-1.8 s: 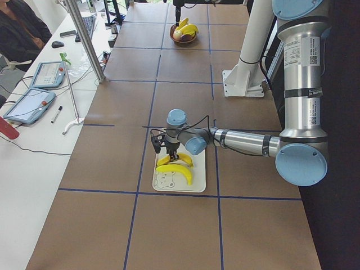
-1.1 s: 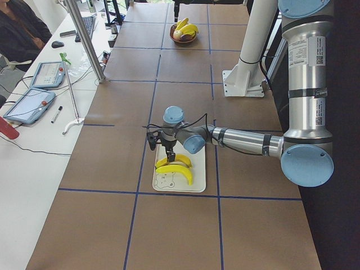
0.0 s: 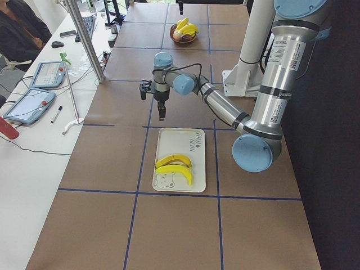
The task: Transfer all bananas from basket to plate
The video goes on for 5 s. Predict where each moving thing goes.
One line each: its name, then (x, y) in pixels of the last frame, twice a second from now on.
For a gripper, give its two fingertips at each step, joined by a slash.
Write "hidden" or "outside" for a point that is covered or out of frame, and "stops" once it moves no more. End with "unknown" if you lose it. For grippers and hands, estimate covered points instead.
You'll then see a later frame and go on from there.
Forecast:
robot's left gripper: (162, 120)/(160, 108) (165, 113)/(163, 102) stops
robot's right gripper: (182, 14)/(182, 8) (186, 18)/(185, 11) (186, 22)/(185, 16) (187, 23)/(186, 17) (190, 26)/(189, 21) (191, 29)/(190, 23) (191, 29)/(191, 25) (191, 29)/(191, 25) (191, 29)/(191, 26) (191, 28)/(191, 25) (192, 23)/(192, 21)

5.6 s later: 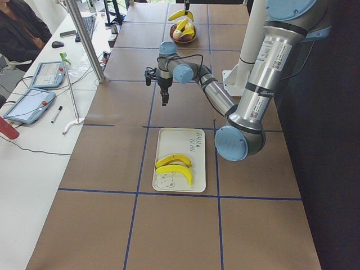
yellow banana: (182, 14) (180, 21) (183, 26) (188, 31) (192, 35) (192, 36) stops
robot's left gripper: (164, 106)/(163, 95) (167, 88)/(164, 76) (168, 71)/(163, 57) (173, 59)/(167, 44) (178, 53)/(173, 38) (182, 50)/(176, 36) (181, 48)/(175, 34) (181, 48)/(175, 35) (183, 48)/(177, 35) (182, 45)/(179, 39) (182, 45)/(180, 39)
robot's right gripper: (187, 15)/(186, 13) (183, 21)/(182, 19) (187, 27)/(186, 26) (192, 33)/(191, 32) (195, 36)/(194, 35) stops

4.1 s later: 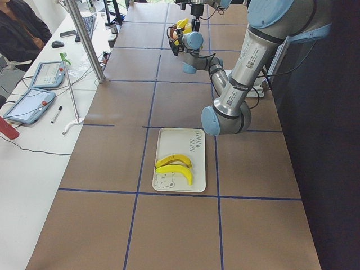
yellow banana: (192, 39) (192, 39) (192, 39) (188, 45) (179, 59) (178, 82) (179, 107) (179, 129) (176, 139) (173, 146) (173, 146)
robot's left gripper: (183, 48)/(178, 35) (182, 45)/(180, 39) (182, 45)/(180, 39) (179, 47)/(177, 41) (171, 64)/(168, 58) (164, 86)/(162, 80) (171, 117)/(169, 111) (172, 136)/(170, 130) (167, 149)/(165, 143) (167, 151)/(163, 142) (170, 143)/(166, 131)
robot's right gripper: (194, 39)/(193, 38) (194, 39)/(193, 38) (195, 38)/(193, 36) (196, 34)/(193, 33) (193, 31)/(192, 29) (192, 31)/(191, 28) (192, 32)/(191, 29) (191, 32)/(190, 28) (191, 32)/(190, 28) (190, 31)/(190, 27) (187, 27)/(187, 23)

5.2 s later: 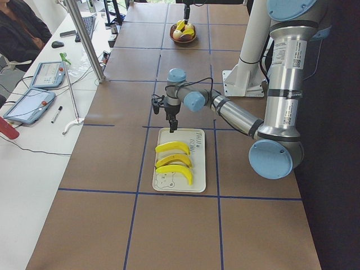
robot's left gripper: (171, 133)/(168, 121) (172, 105)/(169, 95) (175, 92)/(171, 82) (175, 88)/(171, 78) stops
robot's right gripper: (186, 25)/(185, 20) (184, 16)/(181, 10) (181, 12)/(176, 6) (182, 14)/(177, 9) (186, 17)/(180, 13) (186, 17)/(179, 12) (187, 20)/(180, 16) (190, 22)/(183, 18) (190, 23)/(184, 19) stops

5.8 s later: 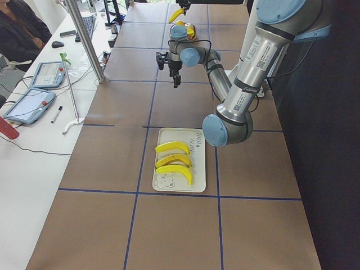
yellow banana: (176, 15) (165, 13) (167, 20) (171, 29) (174, 36) (175, 38) hidden hidden hidden hidden hidden
robot's left gripper: (175, 88)/(172, 77) (175, 82)/(171, 71) (175, 71)/(170, 58) (174, 58)/(168, 45) (177, 51)/(170, 37) (176, 50)/(170, 36) (176, 50)/(170, 36) (177, 50)/(171, 37) (179, 49)/(172, 36) (177, 47)/(174, 41) (176, 47)/(174, 41)
robot's right gripper: (185, 14)/(182, 13) (175, 15)/(173, 14) (173, 22)/(172, 22) (180, 31)/(179, 31) (185, 38)/(183, 38) (188, 40)/(187, 40) (191, 42)/(190, 42) stops

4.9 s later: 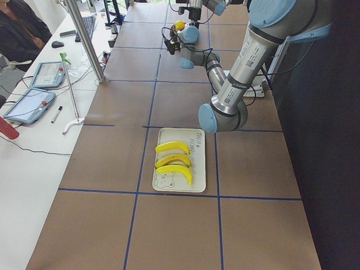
yellow banana: hidden hidden (177, 60) (176, 79) (176, 98) (177, 115) (178, 127) (177, 134) stops
robot's left gripper: (176, 47)/(174, 41) (175, 48)/(172, 42) (172, 61)/(169, 56) (172, 77)/(170, 72) (169, 102)/(167, 97) (172, 123)/(170, 119) (172, 133)/(170, 129) (172, 135)/(168, 129) (169, 134)/(165, 124) (158, 140)/(158, 129) (157, 158)/(159, 144)
robot's right gripper: (193, 41)/(191, 41) (195, 38)/(191, 38) (193, 34)/(191, 33) (188, 33)/(187, 30) (185, 29)/(184, 25) (184, 27)/(183, 22) (183, 27)/(182, 22) (183, 27)/(182, 22) (183, 25)/(181, 20) (178, 16)/(176, 10) (179, 4)/outside

